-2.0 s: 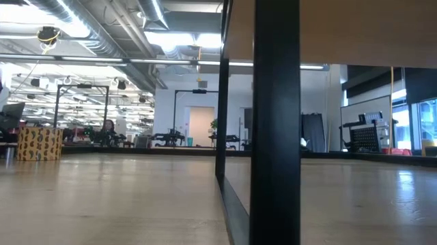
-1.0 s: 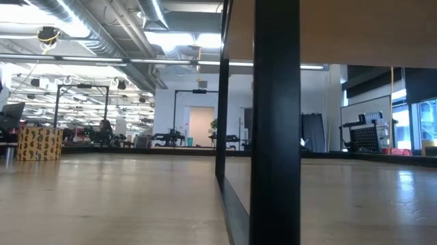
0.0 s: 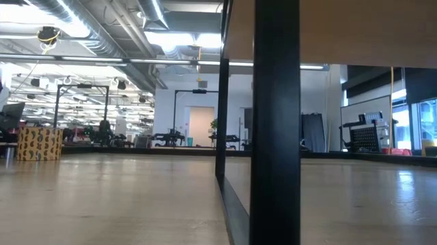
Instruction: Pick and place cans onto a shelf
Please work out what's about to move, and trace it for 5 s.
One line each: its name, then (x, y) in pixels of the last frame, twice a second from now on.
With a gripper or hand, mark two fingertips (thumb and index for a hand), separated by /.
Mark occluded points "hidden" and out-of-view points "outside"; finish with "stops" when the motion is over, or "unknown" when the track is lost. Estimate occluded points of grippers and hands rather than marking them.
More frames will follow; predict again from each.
yellow patterned can: (40, 144) (40, 144) (40, 144) (40, 144) (40, 144) (40, 144) (42, 143) (47, 141) (53, 140) (104, 74) hidden
robot's left gripper: outside outside outside outside (39, 66)/(40, 66) (48, 113)/(49, 114) (50, 124)/(51, 125) (50, 126)/(51, 127) (51, 135)/(52, 136) (104, 69)/(104, 69) outside

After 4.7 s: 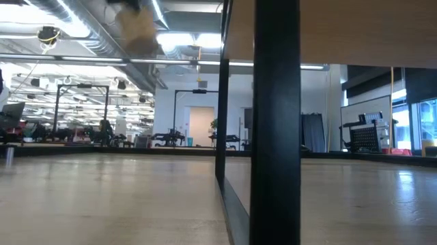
robot's left gripper: (137, 16)/(137, 16) outside outside outside outside outside outside outside outside outside outside

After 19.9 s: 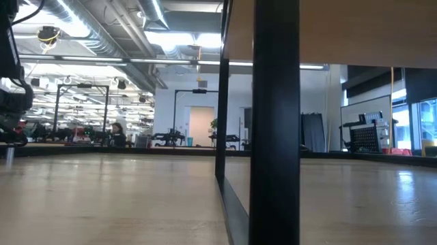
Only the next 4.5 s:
person's hand: outside outside outside outside outside outside outside outside (55, 118)/(59, 125) (70, 131)/(70, 138)
robot's right gripper: outside outside outside (425, 20)/(421, 22) (429, 44)/(424, 46) (433, 43)/(428, 45) stops

